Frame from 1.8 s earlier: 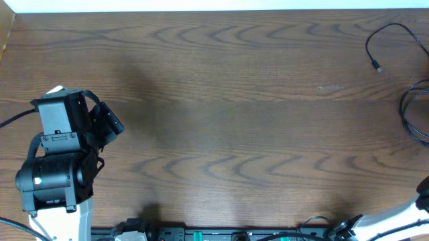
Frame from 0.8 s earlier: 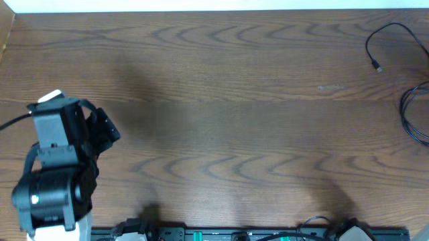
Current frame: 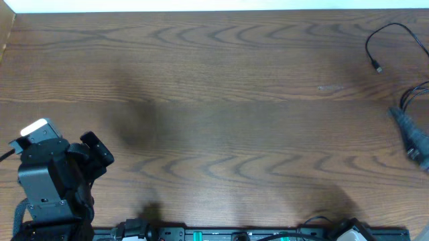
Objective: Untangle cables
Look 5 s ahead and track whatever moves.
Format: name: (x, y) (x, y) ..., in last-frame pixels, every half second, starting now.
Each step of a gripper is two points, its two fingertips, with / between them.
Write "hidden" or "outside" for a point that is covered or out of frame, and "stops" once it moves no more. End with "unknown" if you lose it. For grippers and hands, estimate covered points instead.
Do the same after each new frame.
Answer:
robot's right gripper: (388, 111)/outside (390, 115)/outside (339, 178)/(394, 111) (386, 86)/(410, 61) (343, 82)/(393, 67) (353, 124)/(410, 116) (348, 111)/(404, 106) (314, 98)/(357, 94) (317, 104)/(359, 101) (339, 133)/(384, 134) (328, 135)/(367, 139)

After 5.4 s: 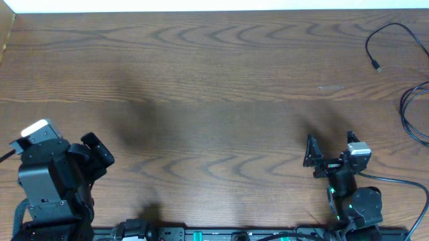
robot's left gripper: (47, 161)/(89, 136) (47, 161)/(89, 136) (47, 161)/(89, 136) (47, 162)/(89, 137) (48, 161)/(90, 137) (48, 161)/(90, 137) (50, 160)/(90, 137) (95, 143)/(128, 129) (121, 150)/(152, 139) (135, 133)/(165, 130) (140, 128)/(172, 132)
robot's right gripper: (311, 134)/(347, 132) (304, 138)/(339, 135) (296, 153)/(328, 150) (297, 150)/(329, 148) (305, 139)/(339, 137) (325, 132)/(361, 134) stops

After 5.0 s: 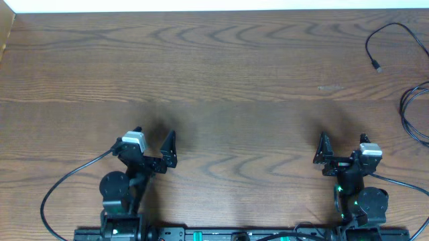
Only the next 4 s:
robot's left gripper: (140, 128)/(172, 132) (130, 131)/(164, 133) (124, 137)/(158, 135) stops

